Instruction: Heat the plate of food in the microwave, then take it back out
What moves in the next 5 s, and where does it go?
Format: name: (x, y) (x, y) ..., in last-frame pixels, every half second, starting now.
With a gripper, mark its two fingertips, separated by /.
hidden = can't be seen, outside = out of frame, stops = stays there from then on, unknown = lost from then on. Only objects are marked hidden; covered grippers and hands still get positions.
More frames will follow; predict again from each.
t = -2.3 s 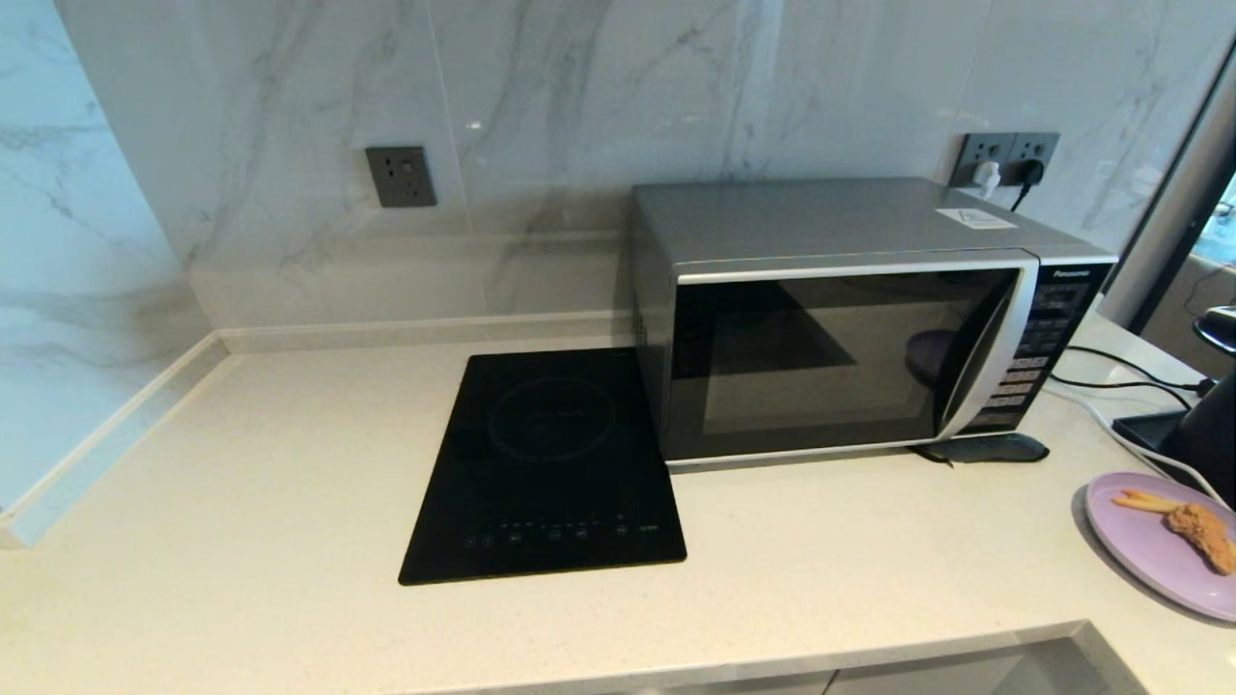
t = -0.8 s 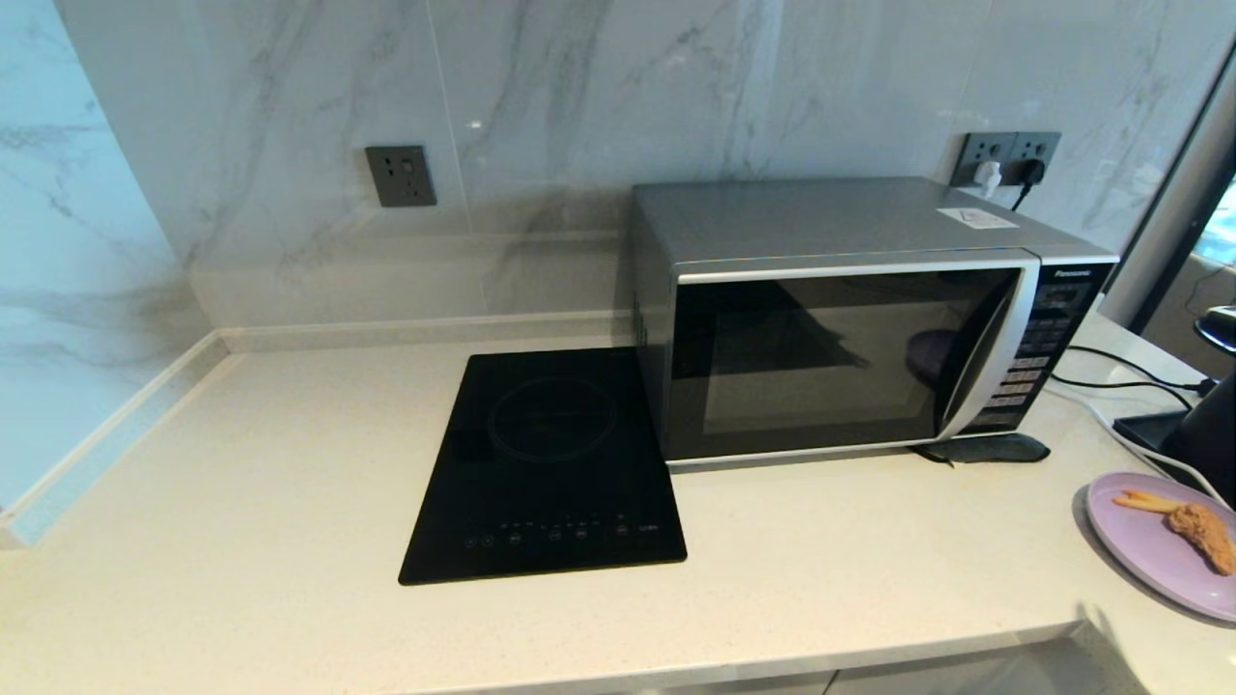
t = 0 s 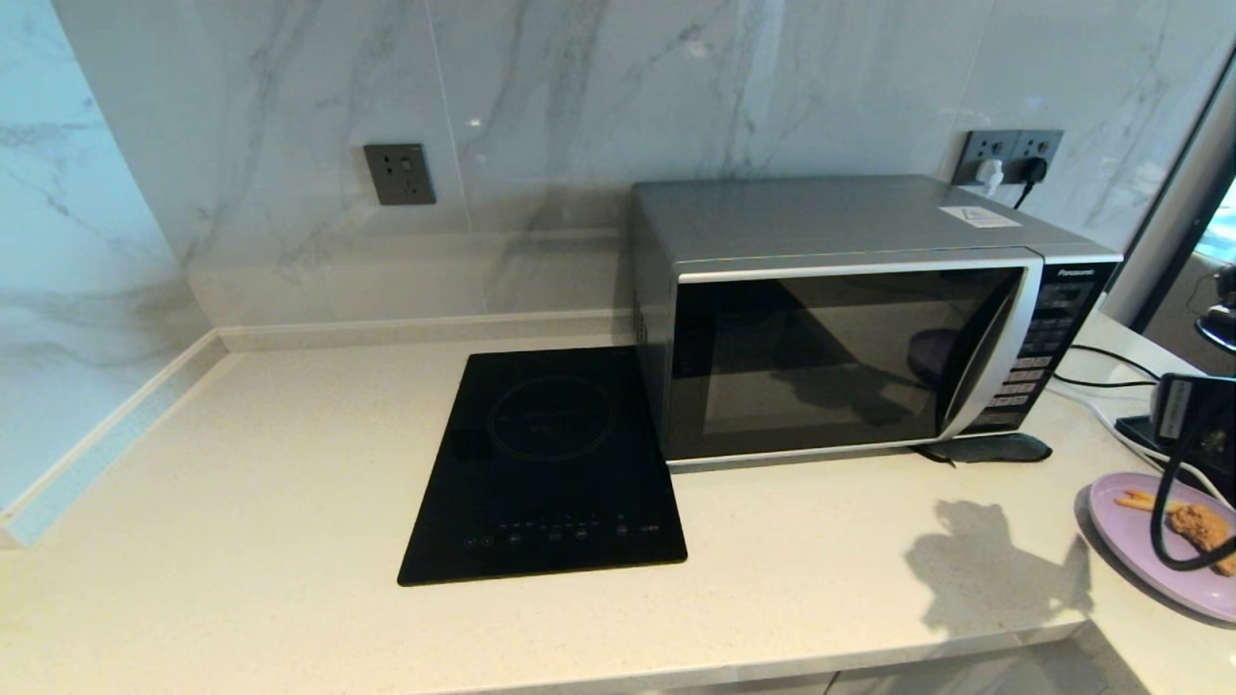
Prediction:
robot's right gripper: (1168, 391)/outside (1061, 375)/(1186, 393) (1002, 361)/(1118, 377) (995, 353)/(1105, 369) (996, 357)/(1102, 373) (1009, 360)/(1083, 371) (1030, 370)/(1061, 375) (1031, 392)/(1048, 395) (1018, 411)/(1021, 412) (1045, 431)/(1048, 431) (1132, 214)/(1135, 214)

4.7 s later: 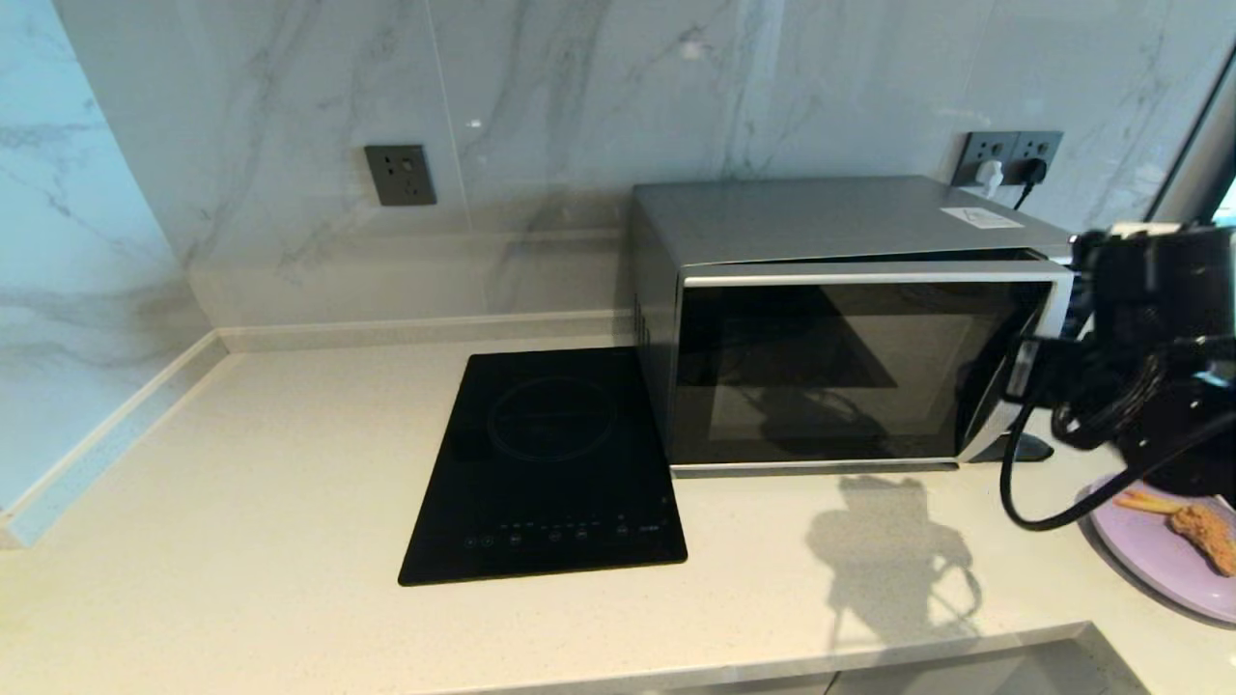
microwave door: (854, 369) (854, 369) (854, 369) (854, 369) (854, 369) (860, 377) (891, 416) (921, 466) (895, 515) (830, 538) (745, 549)
robot's right gripper: (1066, 356)/(1069, 356) (1166, 115)/(1170, 116) (1034, 203)/(1037, 204) (1016, 240)/(1018, 241) (1022, 236)/(1025, 237) (1005, 256)/(1008, 257) (1018, 290)/(1020, 291) (1073, 298)/(1076, 299) (1166, 396)/(1170, 398) (1206, 478)/(1209, 479) (1206, 513)/(1209, 515)

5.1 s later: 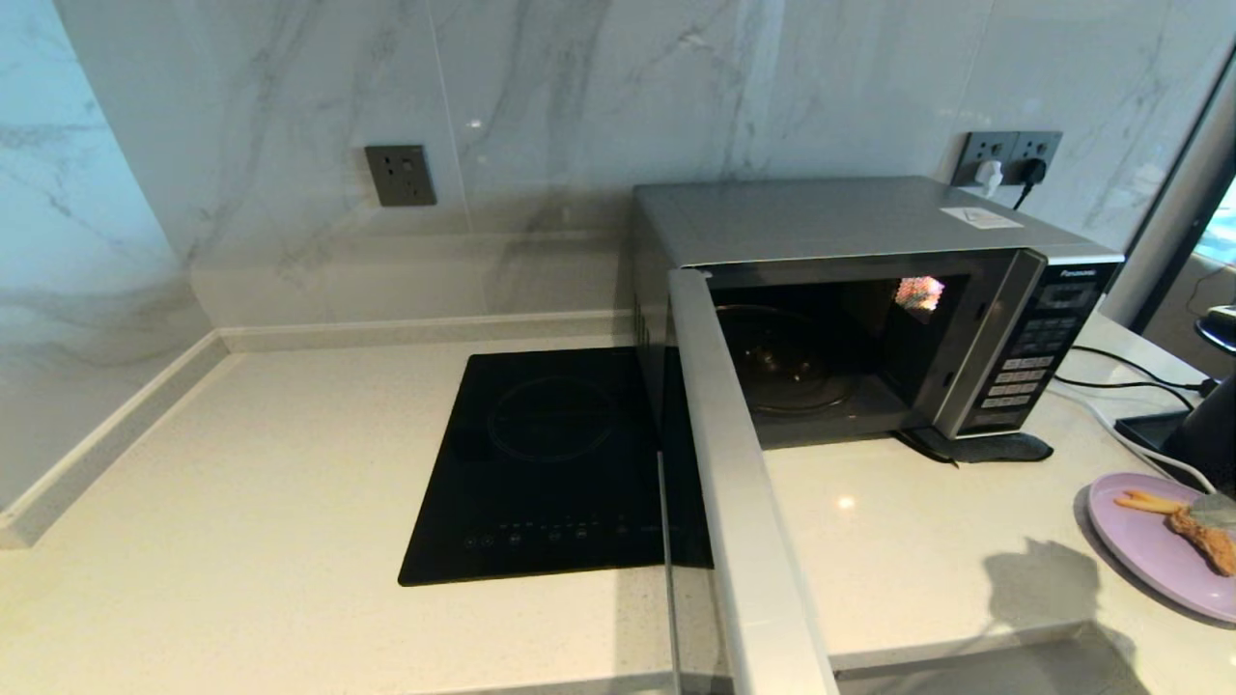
microwave door: (734, 550) (768, 550) (763, 550) (756, 550) stops
purple plate with fried food: (1193, 548) (1193, 548) (1193, 548) (1193, 548) (1193, 548) (1193, 548) (1193, 548) (1193, 546) (1191, 541) (1174, 537) (1169, 521)
robot's right gripper: (1213, 514)/(1216, 516) (1228, 517)/outside outside outside outside (1225, 570)/outside (1222, 594)/outside (1234, 620)/outside outside outside outside

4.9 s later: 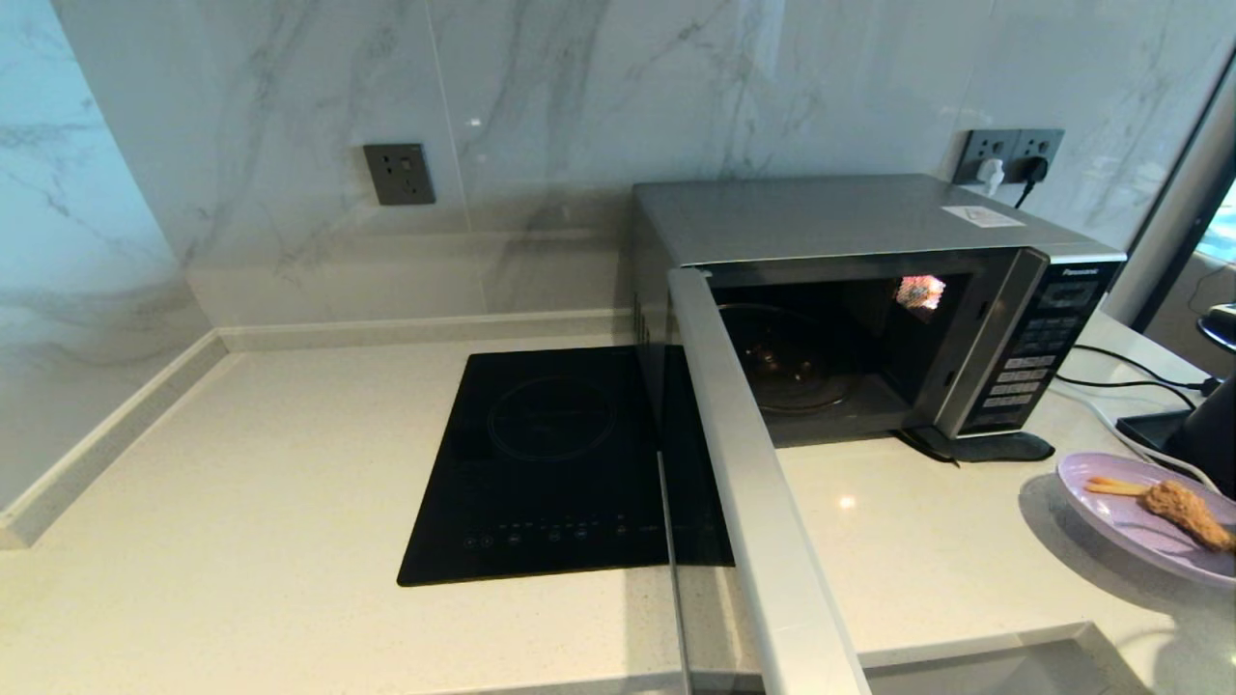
purple plate with fried food: (1172, 523) (1148, 510) (1082, 487) (995, 459) (908, 430) (872, 407) (836, 384) (806, 367) (803, 375) (799, 377) (794, 380)
robot's right gripper: outside outside (1185, 568)/(1188, 572) (1078, 537)/(1081, 541) (1004, 471)/(1007, 474) (954, 422)/(956, 424) (895, 406)/(897, 408) (871, 395)/(873, 397) (868, 403)/(870, 405) (867, 401)/(870, 403) (854, 382)/(888, 416)

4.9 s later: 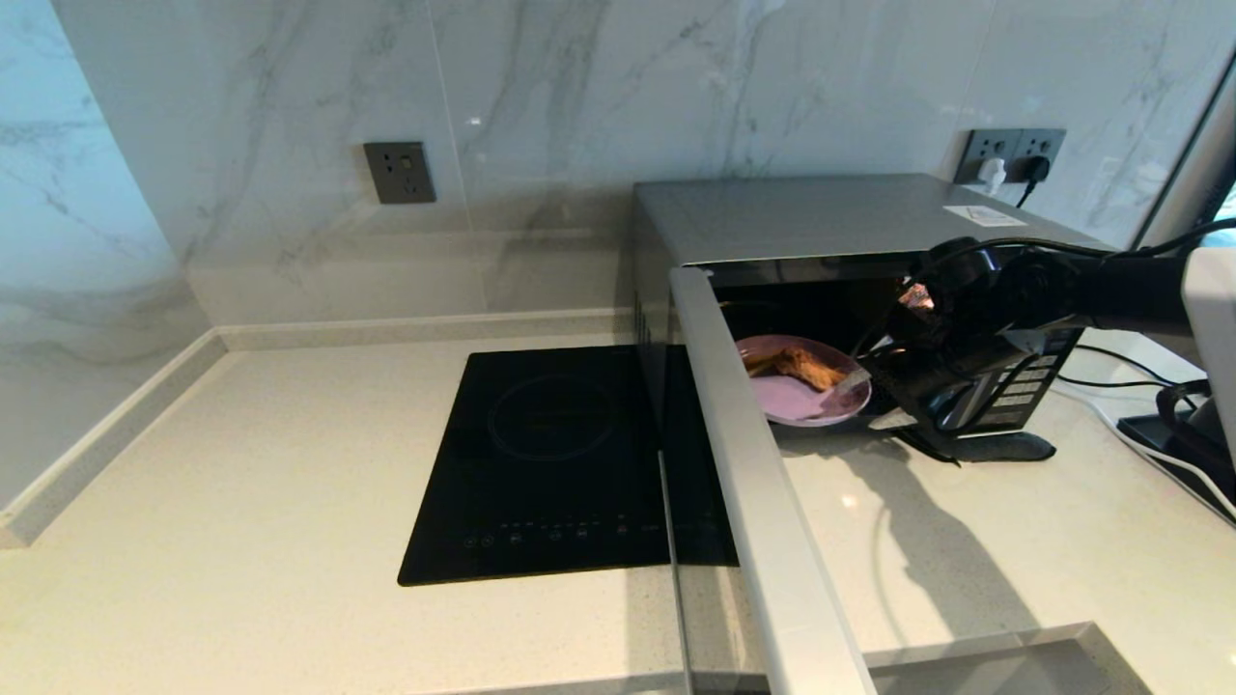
microwave door: (751, 550) (751, 550) (751, 550) (751, 550) (751, 550) (751, 550) (751, 550) (751, 550) (751, 550) (798, 544) (879, 518)
robot's right gripper: (854, 384)/(885, 416) (879, 360)/(928, 410) (970, 341)/(1038, 413) (1203, 399)/(1207, 405) outside outside (938, 268)/(940, 268) (735, 385)/(738, 384) (675, 466)/(679, 465) (737, 458)/(740, 457) (832, 423)/(835, 422)

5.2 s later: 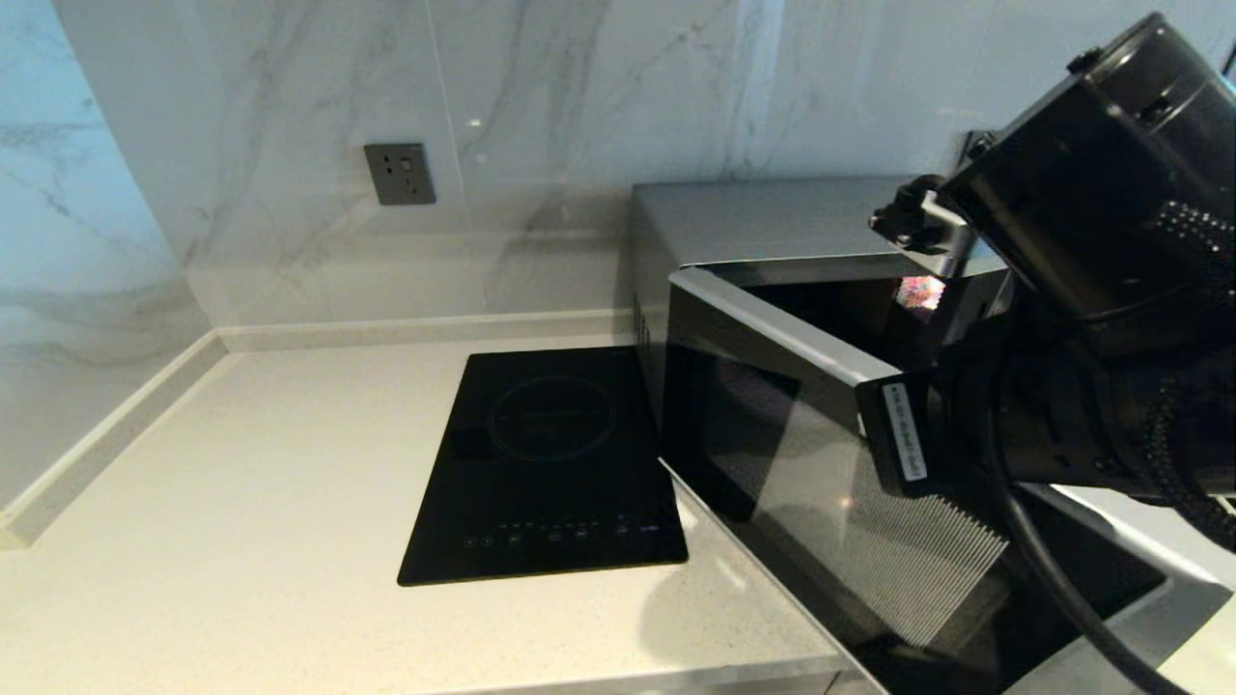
microwave door: (914, 506) (908, 434) (873, 389) (845, 366) stops
robot's right gripper: (879, 418)/(882, 417) (968, 373)/(971, 373) (996, 309)/(999, 309) (978, 287)/(981, 288) (966, 283)/(968, 284) (976, 292)/(978, 293) (1055, 318)/(1058, 319) outside outside outside outside

